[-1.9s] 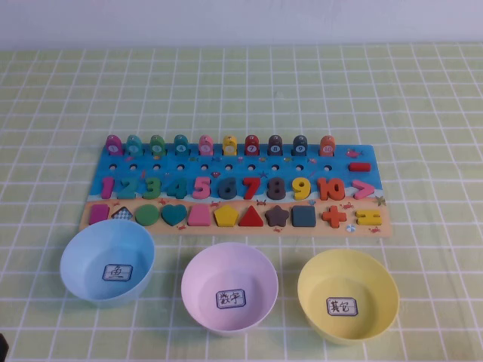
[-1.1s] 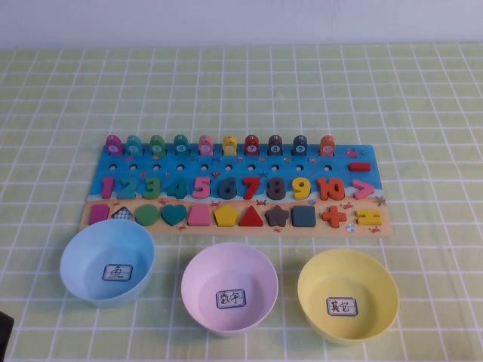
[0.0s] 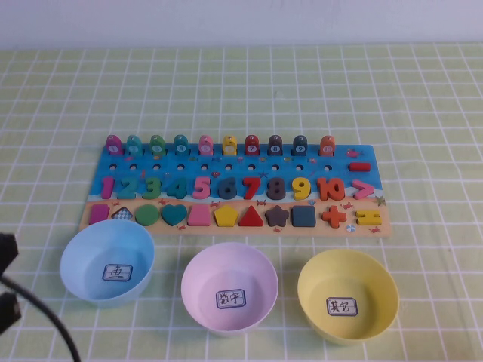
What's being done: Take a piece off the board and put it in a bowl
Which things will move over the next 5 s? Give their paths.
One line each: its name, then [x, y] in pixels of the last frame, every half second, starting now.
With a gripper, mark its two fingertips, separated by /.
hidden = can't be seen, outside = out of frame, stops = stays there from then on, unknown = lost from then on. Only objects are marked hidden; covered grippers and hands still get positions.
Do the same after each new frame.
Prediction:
robot's left gripper: [6, 249]/[6, 249] [59, 159]/[59, 159] [65, 112]/[65, 112] [99, 121]/[100, 122] [78, 134]/[108, 138] [92, 119]/[120, 122] [97, 137]/[124, 140] [93, 134]/[116, 134] [96, 131]/[118, 130] [97, 132]/[119, 132] [95, 137]/[117, 137]

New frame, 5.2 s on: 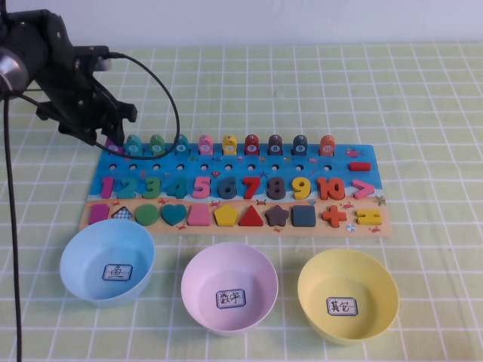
magenta wooden fish piece: [114, 145] [114, 145] [109, 136] [95, 106] [66, 104] [48, 155] hidden hidden hidden [118, 250] [118, 250]
robot's left gripper: [97, 140]/[119, 141] [102, 147]/[120, 148] [105, 147]/[117, 147] [92, 110]/[104, 110] [49, 99]/[64, 101] [53, 177]/[69, 181] [94, 231]/[110, 237] [121, 247]/[135, 252] [106, 246]/[120, 249] [100, 250]/[129, 257] [38, 137]/[74, 148]

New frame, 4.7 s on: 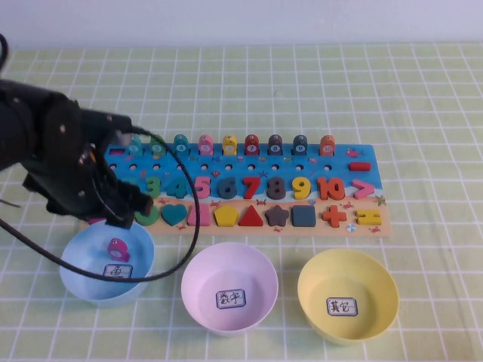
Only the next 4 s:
robot's left gripper: [94, 216]/[125, 223] outside/[16, 159] outside outside [4, 292]/[4, 292] [12, 334]/[12, 334] outside stops

